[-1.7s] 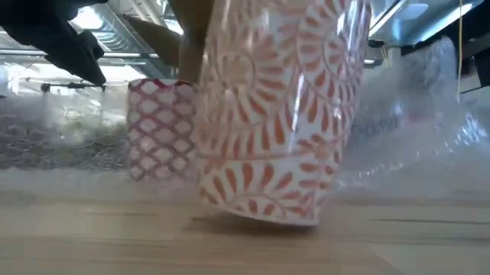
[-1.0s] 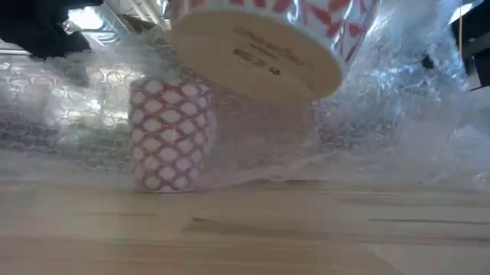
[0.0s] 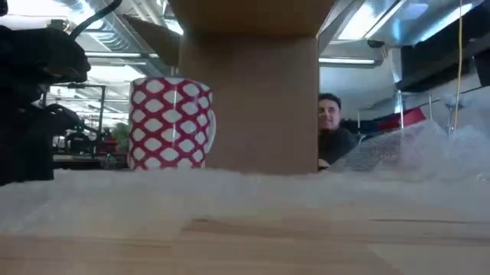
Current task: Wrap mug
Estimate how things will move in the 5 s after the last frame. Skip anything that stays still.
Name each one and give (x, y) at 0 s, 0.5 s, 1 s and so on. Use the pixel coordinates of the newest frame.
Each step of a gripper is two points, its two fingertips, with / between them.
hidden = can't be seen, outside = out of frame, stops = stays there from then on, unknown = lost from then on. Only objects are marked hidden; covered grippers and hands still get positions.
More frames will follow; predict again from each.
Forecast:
red lattice-patterned mug: (171, 134) (171, 134) (171, 134) (171, 134) (171, 134) (171, 134) (171, 134) (175, 134) (196, 134) (210, 133) (215, 133)
bubble wrap sheet: (226, 197) (228, 205) (230, 209) (230, 209) (230, 209) (221, 183) (211, 149) (194, 127) (149, 153) (160, 164) (165, 168)
left gripper: (8, 194)/(42, 189) (9, 193)/(39, 188) (10, 188)/(37, 183) (10, 176)/(37, 173) (11, 164)/(37, 162) (38, 150)/(58, 146) (71, 134)/(84, 129) (108, 124)/(116, 116) (161, 131)/(170, 122) (157, 106)/(168, 94) (161, 91)/(172, 79)
right gripper: outside outside outside outside outside outside outside (217, 55)/(228, 64) (191, 42)/(201, 50) (195, 44)/(204, 51) (194, 46)/(203, 54)

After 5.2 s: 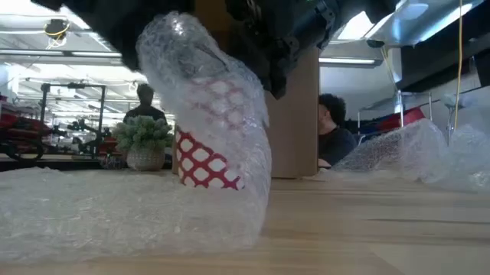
bubble wrap sheet: (165, 168) (168, 160) (167, 158) (165, 157) (149, 176) (148, 177) (156, 180) (173, 189) (178, 191) (180, 191) (142, 176)
left gripper: (165, 88)/(175, 76) (172, 95)/(191, 80) (173, 95)/(192, 81) (175, 95)/(193, 82) (175, 94)/(193, 81) (178, 91)/(195, 79) (181, 91)/(197, 78) (183, 93)/(199, 79) (186, 94)/(202, 79) (188, 95)/(205, 79) (173, 85)/(193, 71)
right gripper: (193, 47)/(202, 55) (218, 75)/(230, 79) (219, 76)/(230, 80) (220, 76)/(231, 80) (226, 75)/(236, 77) (222, 74)/(234, 76) (224, 61)/(236, 64) (239, 30)/(249, 34) (241, 43)/(252, 47) (239, 67)/(254, 70) (223, 80)/(239, 87)

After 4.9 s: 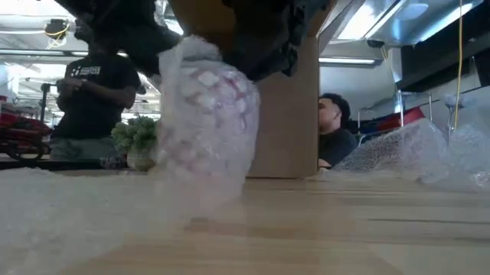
bubble wrap sheet: (142, 176) (142, 176) (142, 179) (151, 189) (153, 191) (168, 197) (170, 197) (167, 195) (162, 195) (157, 195) (179, 196)
right gripper: (224, 80)/(239, 87) (222, 79)/(237, 86) (223, 77)/(239, 83) (225, 72)/(240, 76) (201, 49)/(213, 54) (204, 67)/(220, 71) (211, 70)/(226, 74) (215, 67)/(228, 72) (215, 66)/(228, 70) (216, 65)/(228, 69) (220, 52)/(231, 55)

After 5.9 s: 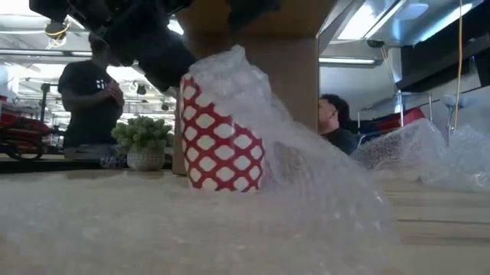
red lattice-patterned mug: (224, 131) (226, 131) (226, 131) (225, 131) (225, 131) (230, 131) (234, 131) (234, 131) (235, 131) (236, 131) (242, 130)
bubble wrap sheet: (218, 199) (231, 196) (237, 195) (237, 196) (237, 198) (237, 202) (237, 205) (241, 205) (244, 200) stops
left gripper: (182, 95)/(202, 78) (185, 95)/(206, 78) (184, 94)/(205, 78) (183, 94)/(204, 78) (184, 94)/(205, 78) (182, 100)/(195, 89) (187, 112)/(191, 104) (197, 95)/(212, 81) (199, 93)/(217, 78) (200, 93)/(219, 78) (145, 109)/(163, 95)
right gripper: (228, 29)/(237, 31) (236, 61)/(248, 64) (238, 73)/(253, 76) (234, 75)/(251, 77) (229, 79)/(247, 78) (222, 93)/(243, 83) (217, 106)/(239, 89) (216, 106)/(238, 89) (240, 63)/(242, 49) (242, 70)/(254, 69) (248, 81)/(264, 83)

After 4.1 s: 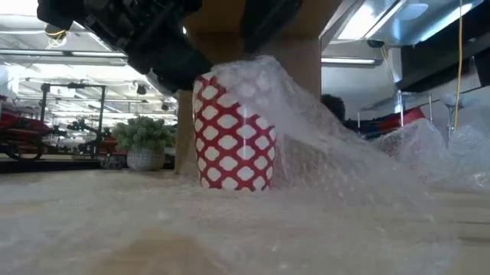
red lattice-patterned mug: (236, 131) (237, 131) (244, 130) (251, 129) (256, 128) (252, 129) (245, 131) (246, 132) (252, 132) (240, 132) (229, 132)
bubble wrap sheet: (245, 199) (249, 197) (243, 196) (238, 195) (230, 192) (220, 193) (220, 196) (222, 195) (222, 195) (190, 167) (157, 139)
left gripper: (199, 93)/(217, 78) (201, 93)/(219, 78) (132, 113)/(148, 99) (63, 133)/(78, 120) (15, 145)/(29, 134) (12, 128)/(23, 118) outside outside (0, 174)/(15, 168) (49, 119)/(62, 112) (97, 64)/(110, 56)
right gripper: (247, 52)/(243, 40) (241, 75)/(256, 76) (249, 82)/(265, 84) (258, 90)/(275, 92) (264, 95)/(281, 98) (261, 93)/(278, 95) (259, 93)/(277, 96) (261, 90)/(278, 94) (265, 84)/(280, 87) (263, 103)/(278, 104) (260, 121)/(276, 120)

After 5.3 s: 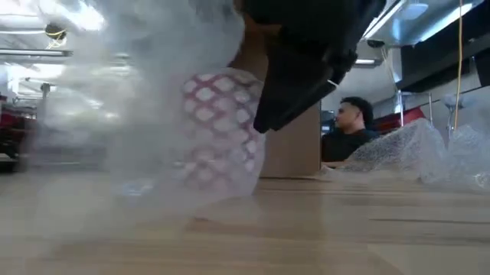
red lattice-patterned mug: (222, 131) (223, 133) (223, 133) (224, 132) (223, 133) (221, 131) (214, 126) (215, 126) (214, 130) (215, 132) (217, 133)
bubble wrap sheet: (138, 122) (130, 126) (126, 122) (134, 130) (150, 138) (163, 129) (177, 117) (187, 128) (135, 137) (129, 140) (134, 141)
left gripper: (126, 31)/(138, 23) (149, 47)/(156, 40) (136, 38)/(145, 30) (153, 44)/(162, 35) (157, 46)/(166, 36) (146, 51)/(158, 41) (166, 80)/(179, 67) (165, 91)/(180, 77) (177, 66)/(188, 55) (167, 59)/(178, 49) (157, 57)/(168, 47)
right gripper: (259, 132)/(274, 130) (256, 44)/(271, 51) (243, 75)/(256, 80) (238, 71)/(249, 75) (244, 80)/(256, 84) (244, 75)/(255, 79) (241, 63)/(249, 68) (258, 67)/(266, 71) (272, 111)/(281, 114) (251, 99)/(262, 102) (233, 82)/(247, 87)

